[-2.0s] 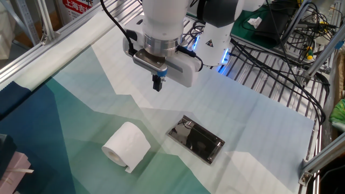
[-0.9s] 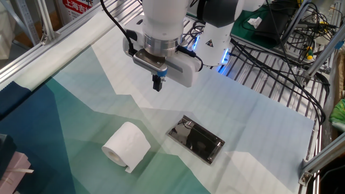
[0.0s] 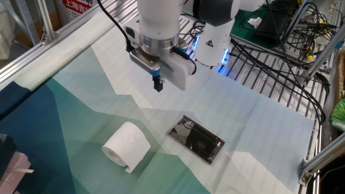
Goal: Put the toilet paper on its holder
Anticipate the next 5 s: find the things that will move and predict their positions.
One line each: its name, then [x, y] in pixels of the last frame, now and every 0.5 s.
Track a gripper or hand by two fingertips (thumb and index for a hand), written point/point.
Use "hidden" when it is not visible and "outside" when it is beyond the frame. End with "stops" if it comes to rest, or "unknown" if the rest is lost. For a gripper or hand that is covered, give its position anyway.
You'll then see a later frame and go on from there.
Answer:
gripper: [158, 89]/[158, 89] [155, 93]/[155, 93] [149, 99]/[149, 99] [148, 100]/[148, 100] [148, 100]/[148, 100] [148, 100]/[148, 100] [148, 100]/[148, 100] [147, 100]/[147, 100] [143, 108]/[143, 108] [138, 115]/[138, 115] [133, 123]/[133, 123]

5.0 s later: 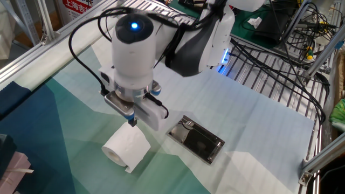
gripper: [132, 124]/[132, 124] [129, 130]/[129, 130] [126, 134]/[126, 134] [125, 135]/[125, 135] [124, 136]/[124, 136] [124, 136]/[124, 136] [124, 136]/[124, 136] [124, 136]/[124, 136] [114, 128]/[134, 143] [115, 130]/[135, 144] [115, 132]/[135, 146]

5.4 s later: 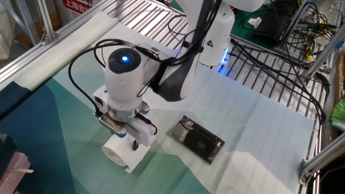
white toilet paper roll: [126, 146] [127, 147] [127, 147] [127, 148] [128, 148] [127, 148] [127, 148] [128, 146] [128, 142] [131, 137] [136, 131]
gripper: [114, 134]/[134, 148] [115, 136]/[134, 150] [115, 137]/[134, 151] [116, 137]/[135, 152] [116, 137]/[135, 152] [116, 137]/[135, 152] [118, 139]/[133, 151] [119, 139]/[132, 150] [121, 132]/[131, 146] [124, 127]/[133, 141] [133, 118]/[137, 134]

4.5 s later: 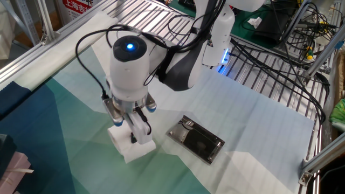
white toilet paper roll: [131, 137] [136, 131] [140, 128] [142, 127] [143, 126] [143, 126] [143, 126] [143, 126] [147, 123] [151, 117] [154, 117]
gripper: [123, 128]/[133, 142] [131, 119]/[137, 134] [137, 116]/[140, 131] [141, 114]/[143, 129] [142, 114]/[144, 129] [142, 114]/[144, 129] [143, 114]/[143, 129] [143, 114]/[143, 129] [145, 113]/[145, 128] [152, 107]/[150, 121] [156, 106]/[151, 119]

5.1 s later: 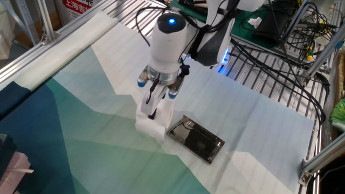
white toilet paper roll: [155, 116] [158, 114] [161, 113] [161, 113] [161, 113] [161, 113] [162, 114] [162, 114] [162, 115] [164, 119] [166, 121]
gripper: [158, 105]/[152, 118] [164, 104]/[155, 114] [167, 104]/[157, 113] [167, 104]/[157, 113] [167, 103]/[158, 112] [167, 102]/[158, 112] [167, 101]/[159, 112] [167, 101]/[160, 113] [167, 104]/[159, 116] [168, 107]/[159, 119] [171, 109]/[163, 121]

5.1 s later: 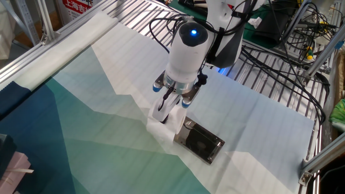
white toilet paper roll: [167, 122] [166, 124] [170, 127] [172, 129] [172, 128] [173, 129] [174, 130] [175, 131] [176, 132] stops
shiny metal toilet paper holder: [196, 140] [196, 140] [198, 141] [201, 142] [201, 142] [202, 143] [203, 143] [203, 144] [204, 144] [194, 140] [183, 136]
human hand: outside outside outside outside outside outside outside outside [221, 157]/[225, 146] [221, 163]/[224, 151] [221, 169]/[224, 155]
gripper: [172, 109]/[163, 121] [172, 114]/[163, 126] [176, 116]/[168, 128] [178, 117]/[170, 128] [176, 115]/[169, 127] [180, 115]/[171, 126] [180, 119]/[171, 128] [181, 120]/[172, 130] stops

